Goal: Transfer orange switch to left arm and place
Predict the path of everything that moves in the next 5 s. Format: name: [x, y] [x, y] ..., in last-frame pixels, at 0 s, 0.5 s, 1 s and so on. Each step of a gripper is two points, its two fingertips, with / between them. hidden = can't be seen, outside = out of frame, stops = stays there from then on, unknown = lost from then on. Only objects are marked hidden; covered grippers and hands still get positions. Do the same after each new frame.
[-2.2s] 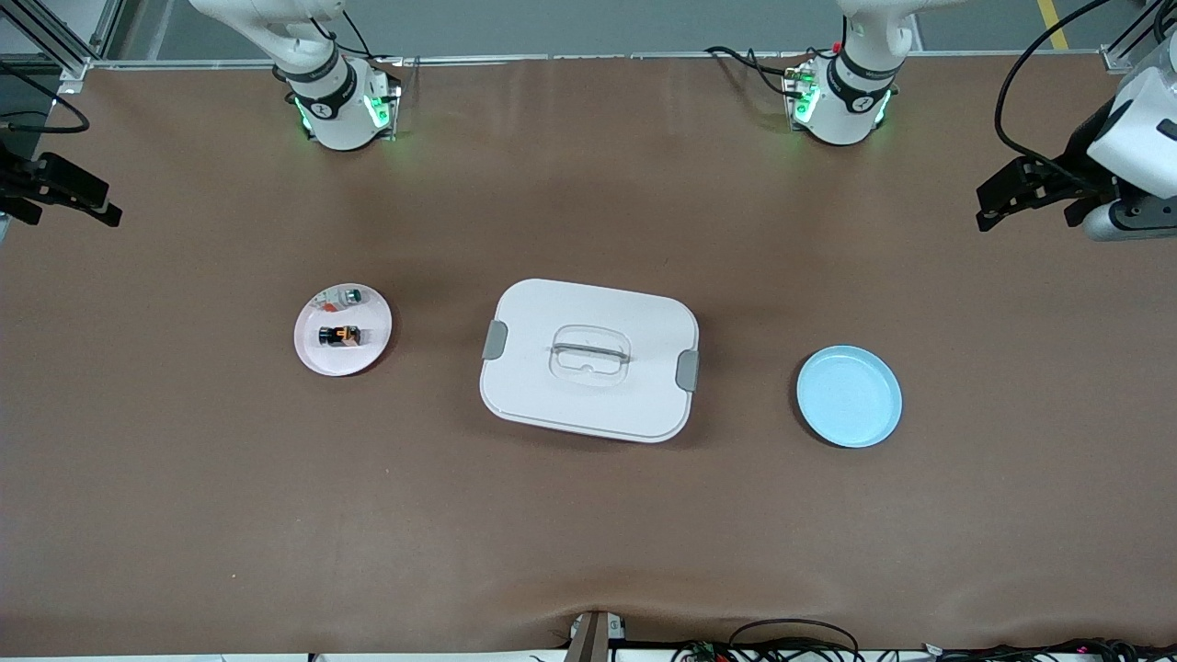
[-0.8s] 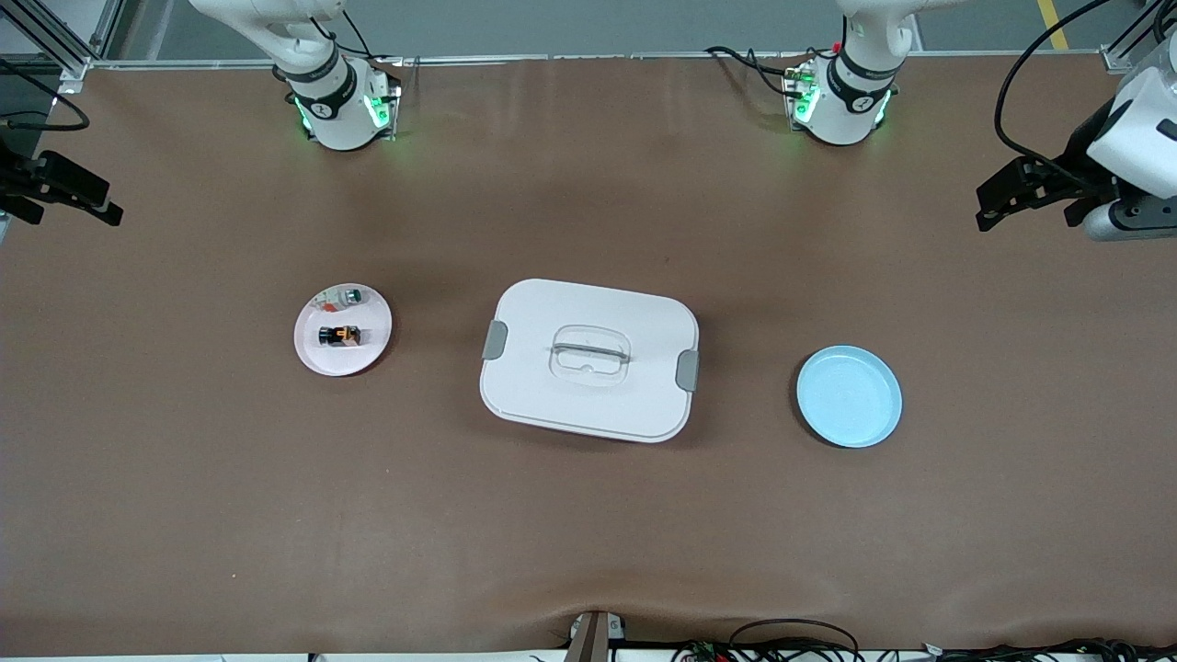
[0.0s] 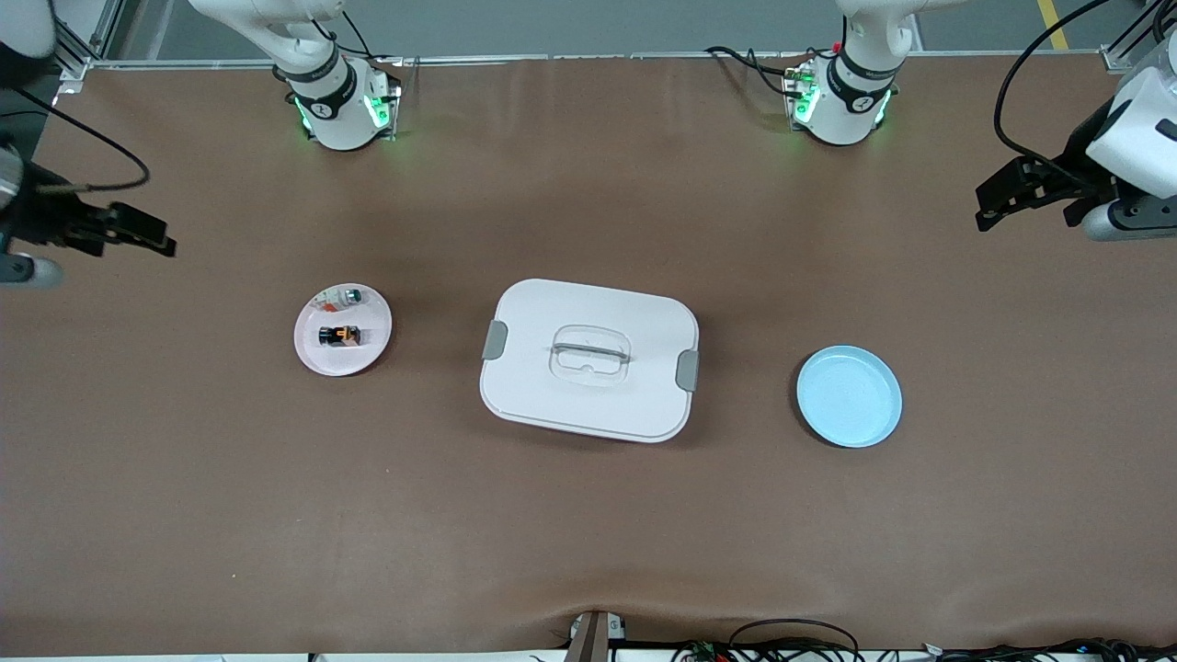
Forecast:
orange and black switch: [340, 336] [340, 336] [340, 336] [340, 336] [340, 336] [340, 336] [340, 336] [344, 334] [348, 331] [365, 327] [412, 319]
robot's left gripper: [982, 224]/[1062, 220] [981, 224]/[1061, 220] [980, 225]/[1060, 221] [980, 227]/[1060, 223] [987, 234]/[1067, 230] [975, 261]/[1052, 258] [985, 238]/[1066, 237] [993, 234]/[1074, 233] [994, 236]/[1075, 234] [984, 236]/[1065, 235] [955, 225]/[1031, 229]
robot's right gripper: [109, 251]/[175, 252] [232, 286]/[289, 287] [258, 301]/[313, 300] [276, 319]/[328, 317] [287, 332]/[338, 329] [306, 335]/[353, 332] [315, 336]/[362, 334] [322, 337]/[356, 335] [314, 335]/[348, 336] [341, 319]/[374, 328] [381, 304]/[417, 320]

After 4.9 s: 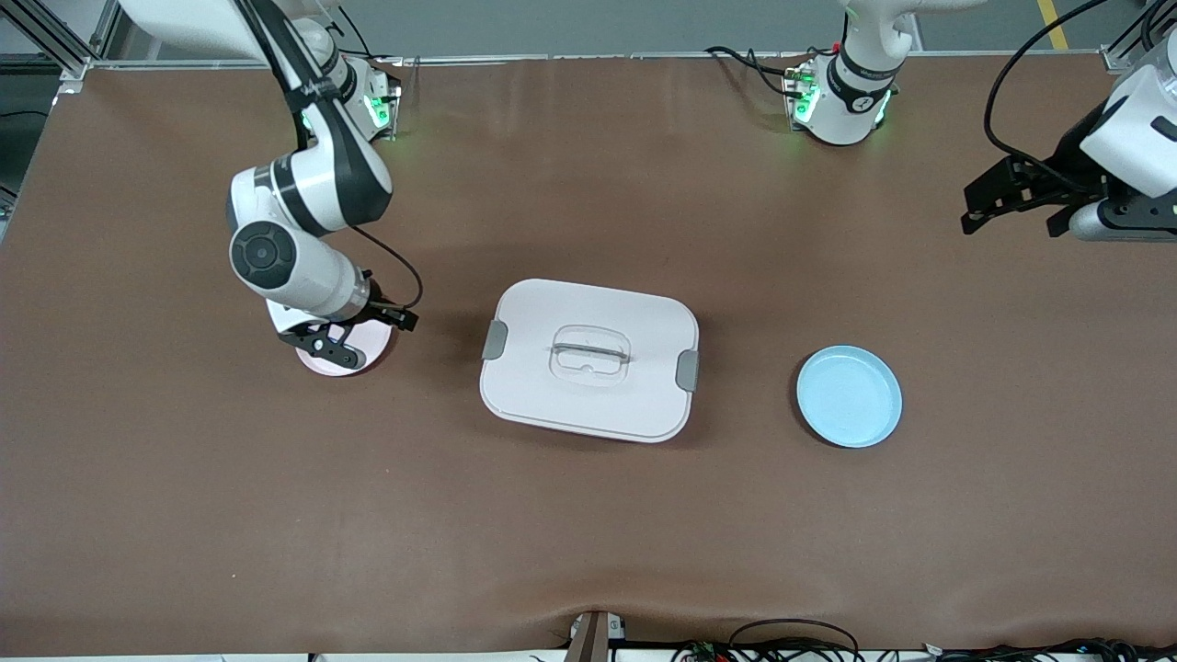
orange and black switch: [399, 320] [476, 315] [576, 322] [626, 340] [675, 358] [712, 344] [721, 342] [721, 342] [721, 342] [721, 344] [741, 357]
robot's left gripper: [967, 227]/[1044, 230] [866, 191]/[935, 212] [772, 188]/[836, 225] [742, 257]/[799, 291] [726, 300]/[776, 324] [714, 327]/[761, 349] [715, 331]/[760, 354] [711, 333]/[753, 354] [700, 334]/[734, 351] [700, 336]/[722, 347] [721, 347]/[743, 359]
robot's right gripper: [370, 307]/[405, 321] [456, 292]/[485, 317] [569, 293]/[587, 330] [639, 318]/[645, 360] [686, 330]/[682, 376] [721, 316]/[716, 361] [730, 313]/[725, 359] [730, 314]/[724, 360] [731, 314]/[725, 360] [730, 315]/[724, 361] [727, 307]/[719, 368]

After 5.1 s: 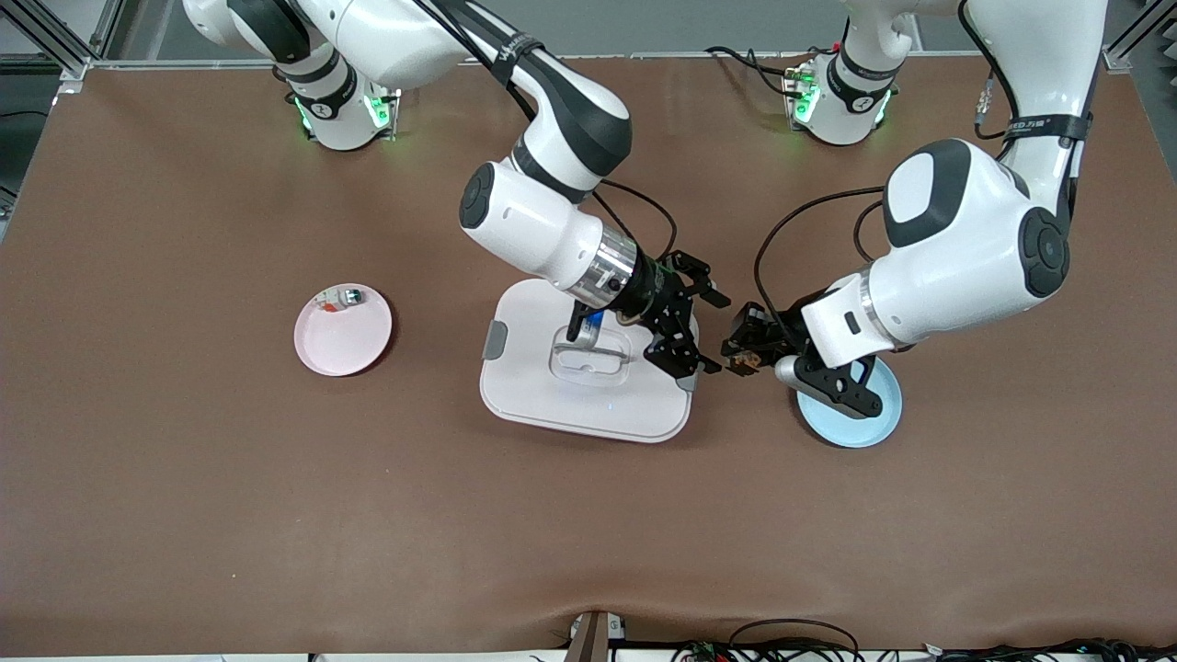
orange and black switch: [743, 359] [784, 371] [824, 383] [864, 395] [859, 398] [853, 401] stops
robot's left gripper: [726, 349]/[747, 361] [779, 373]/[801, 389] [826, 378]/[841, 398] [861, 387]/[870, 408] [854, 395]/[857, 416] [842, 397]/[842, 417] [844, 391]/[845, 422] [859, 378]/[874, 429] [902, 382]/[950, 429] [938, 360]/[1009, 380] [985, 337]/[1065, 348]
robot's right gripper: [726, 308]/[718, 369] [696, 315]/[701, 371] [622, 321]/[656, 363] [503, 323]/[555, 350] [361, 317]/[424, 327] [233, 308]/[299, 309] [162, 274]/[231, 275] [139, 257]/[207, 261] [118, 256]/[186, 262] [115, 252]/[183, 260] [94, 252]/[164, 260]

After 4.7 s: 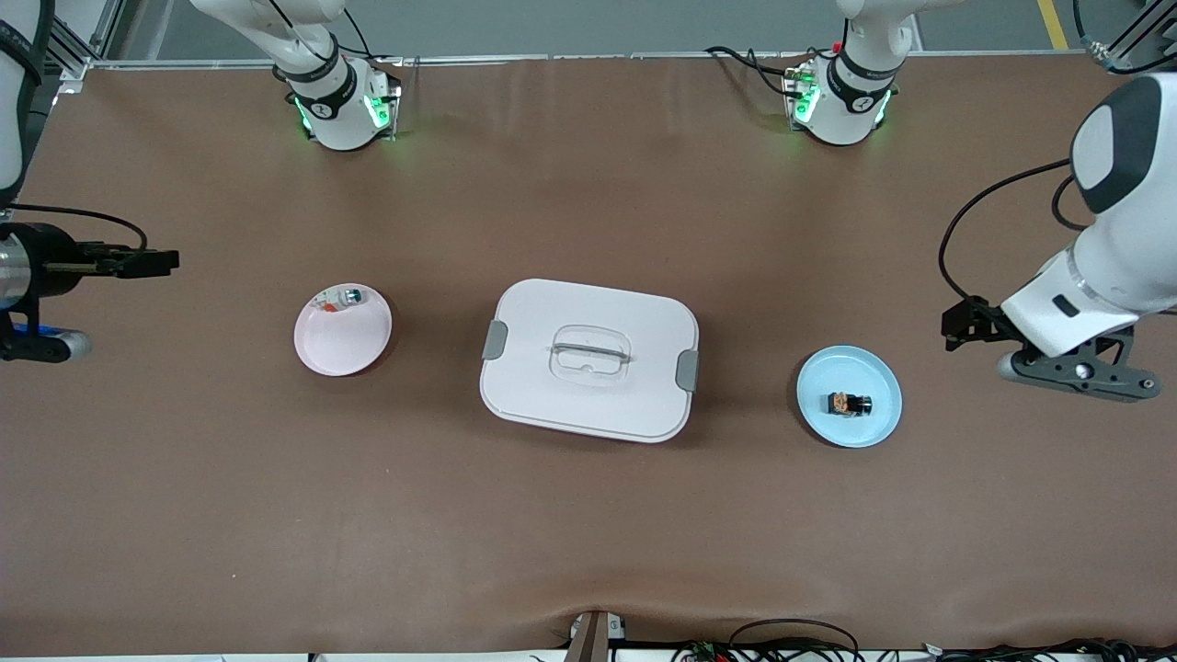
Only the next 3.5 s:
robot's left gripper: [951, 345]/[1026, 359] [1013, 328]/[1095, 336] [1027, 243]/[1112, 248] [1019, 210]/[1101, 214] [1019, 202]/[1099, 203] [1018, 202]/[1099, 203] [1010, 205]/[1089, 199] [1001, 203]/[1080, 199]
robot's right gripper: [107, 249]/[176, 257] [92, 253]/[163, 260] [88, 236]/[160, 243] [103, 231]/[175, 237] [104, 223]/[176, 228] [94, 222]/[166, 227] stops

